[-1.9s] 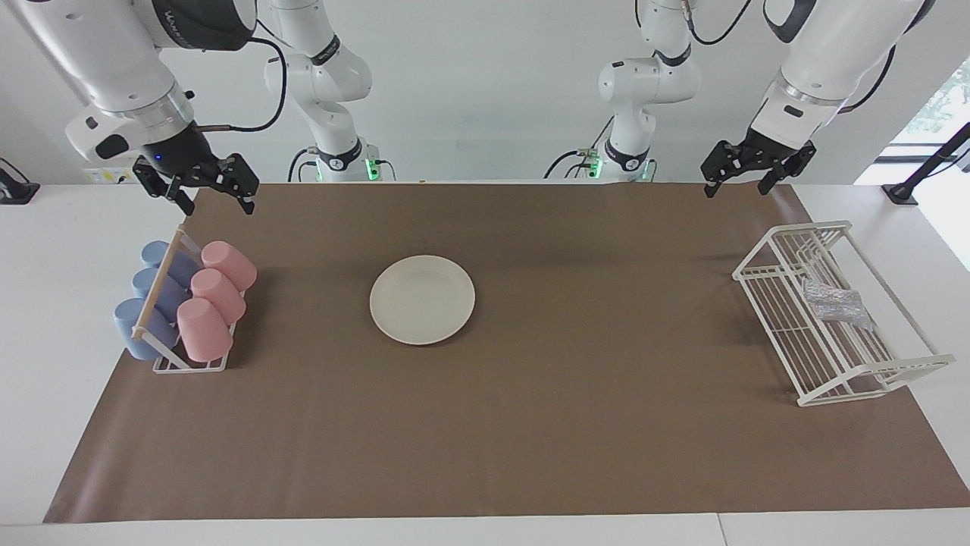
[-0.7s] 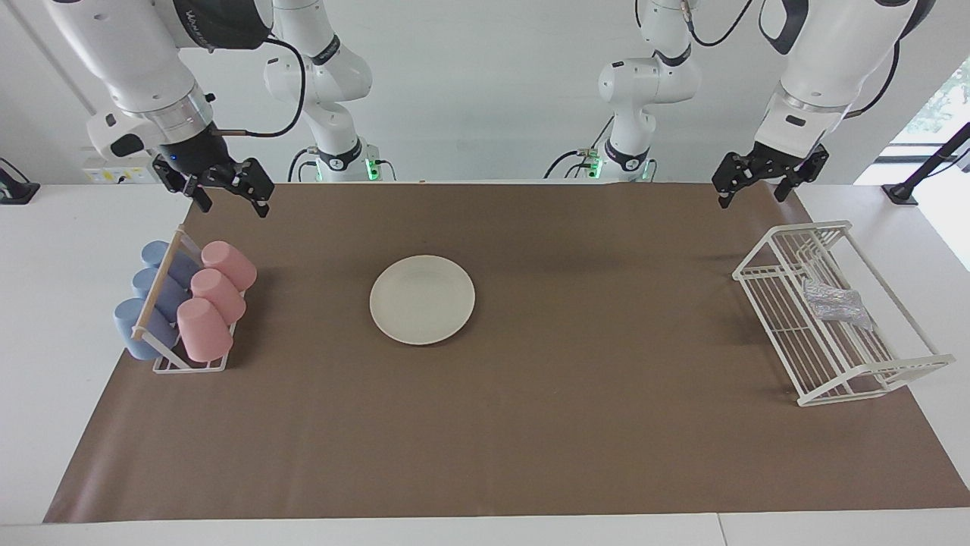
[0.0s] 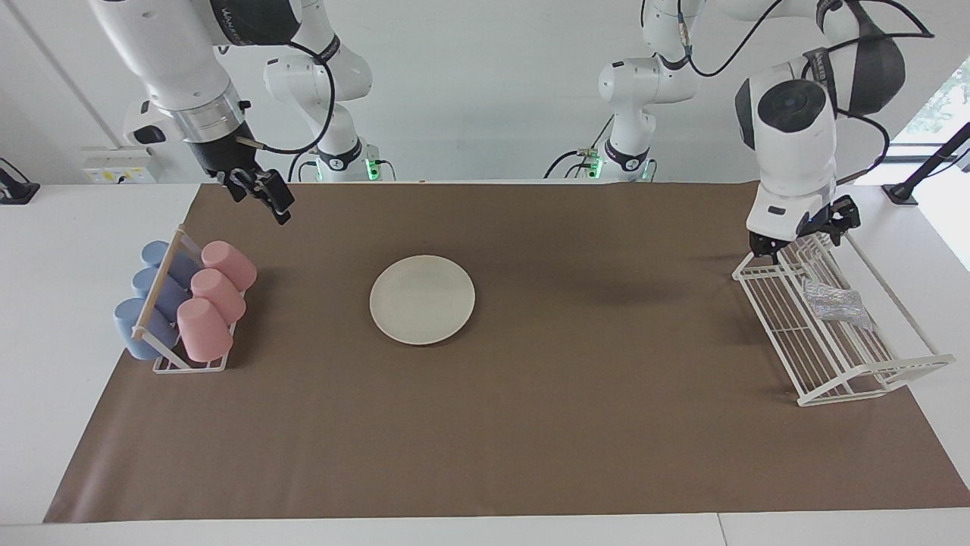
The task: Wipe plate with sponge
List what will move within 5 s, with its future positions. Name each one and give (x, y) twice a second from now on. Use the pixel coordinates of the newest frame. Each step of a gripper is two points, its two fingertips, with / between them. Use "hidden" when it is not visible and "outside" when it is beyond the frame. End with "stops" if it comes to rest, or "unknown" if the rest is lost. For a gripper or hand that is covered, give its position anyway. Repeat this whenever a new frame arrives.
silvery mesh sponge: (835, 303) (835, 303) (835, 303) (837, 305) (849, 306) (790, 289) (703, 261) (630, 236) (574, 220) (545, 213) (546, 212)
robot's left gripper: (785, 268)/(841, 249) (789, 313)/(839, 291) (808, 314)/(852, 294) (826, 311)/(836, 306) (837, 308)/(840, 306) (789, 280)/(792, 279) (704, 265)/(706, 264) (636, 236)/(637, 236) (590, 219)/(590, 219) (562, 214)/(562, 215) (562, 214)/(562, 215)
robot's right gripper: (253, 198)/(293, 221) (302, 189)/(325, 223) (362, 207)/(375, 248) (419, 202)/(435, 242) (420, 197)/(437, 237) (432, 184)/(452, 222) (433, 187)/(452, 224) (467, 193)/(482, 230) (510, 199)/(526, 234) (522, 196)/(540, 228) (526, 207)/(536, 224)

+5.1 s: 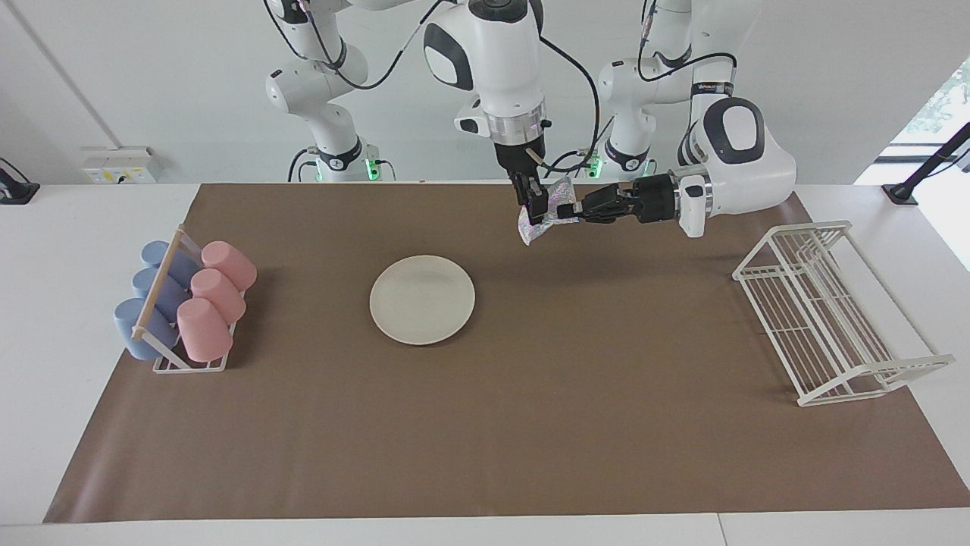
silvery mesh sponge: (547, 212) (552, 208) (550, 209) (517, 236) (458, 281) (440, 287) (428, 294) (427, 294) (448, 289) (406, 298) (428, 293)
robot's left gripper: (562, 214)/(562, 214) (563, 210)/(563, 211) (565, 206)/(565, 214) (572, 199)/(572, 216) (580, 211)/(590, 226) (598, 227)/(619, 238) (649, 241)/(682, 245) (680, 240)/(722, 241) (700, 227)/(748, 225) (714, 208)/(765, 205) (719, 193)/(770, 189)
robot's right gripper: (529, 211)/(535, 222) (535, 214)/(536, 215) (535, 215)/(535, 216) (500, 243)/(500, 244) (434, 293)/(434, 294) (429, 293)/(429, 294) (408, 303)/(408, 304) (427, 297)/(428, 297) (449, 294)/(449, 294) (390, 311)/(390, 311) (426, 299)/(427, 299)

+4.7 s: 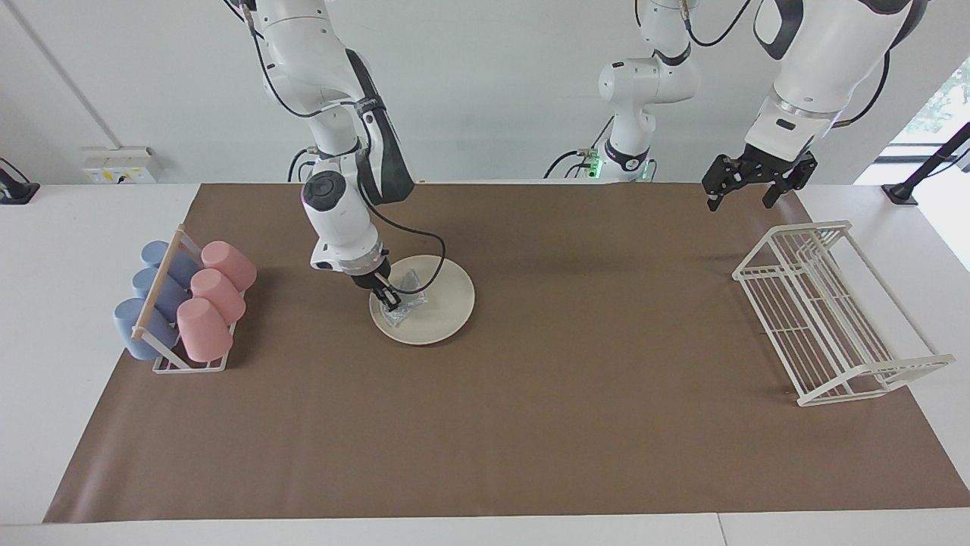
silvery mesh sponge: (403, 299) (444, 289) (474, 268) (484, 225) (503, 173) (531, 181) (544, 190) (544, 190) (544, 191) (544, 192) (550, 197)
robot's left gripper: (716, 206)/(767, 202) (718, 190)/(770, 186) (711, 196)/(763, 193) (696, 201)/(744, 199) (698, 203)/(747, 200) (680, 203)/(722, 204) (601, 191)/(630, 205) (568, 171)/(591, 199) (556, 175)/(576, 202) (559, 185)/(560, 187) (560, 185)/(561, 186)
robot's right gripper: (391, 309)/(392, 310) (444, 293)/(445, 293) (461, 286)/(461, 286) (463, 212)/(463, 213) (490, 180)/(490, 180) (528, 196)/(528, 196) stops

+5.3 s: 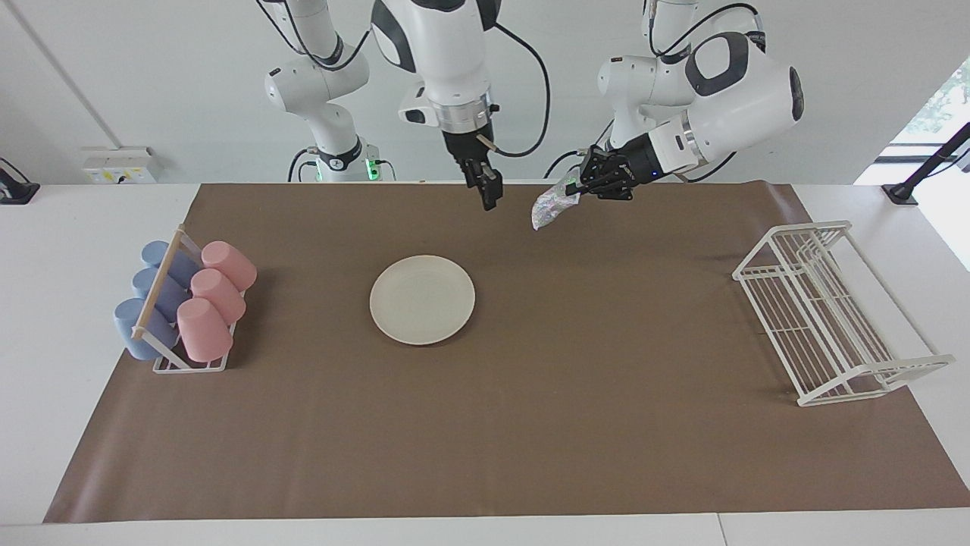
silvery mesh sponge: (556, 202) (608, 226) (674, 237) (734, 245) (805, 260) (824, 287) (829, 298) stops
robot's left gripper: (569, 192)/(571, 193) (617, 217)/(619, 217) (675, 224)/(677, 223) (741, 237)/(743, 236) (794, 264)/(796, 263) (823, 288)/(825, 287) (815, 296)/(818, 295) (798, 306)/(829, 289) (777, 307)/(824, 282) (755, 270)/(803, 247) (725, 200)/(774, 189)
robot's right gripper: (478, 189)/(493, 209) (361, 191)/(394, 212) (235, 213)/(280, 225) (242, 215)/(292, 218) (219, 213)/(272, 213) (200, 212)/(253, 210) (198, 211)/(252, 209) (199, 211)/(253, 209) (201, 211)/(255, 209) (193, 209)/(249, 208) (190, 209)/(247, 208)

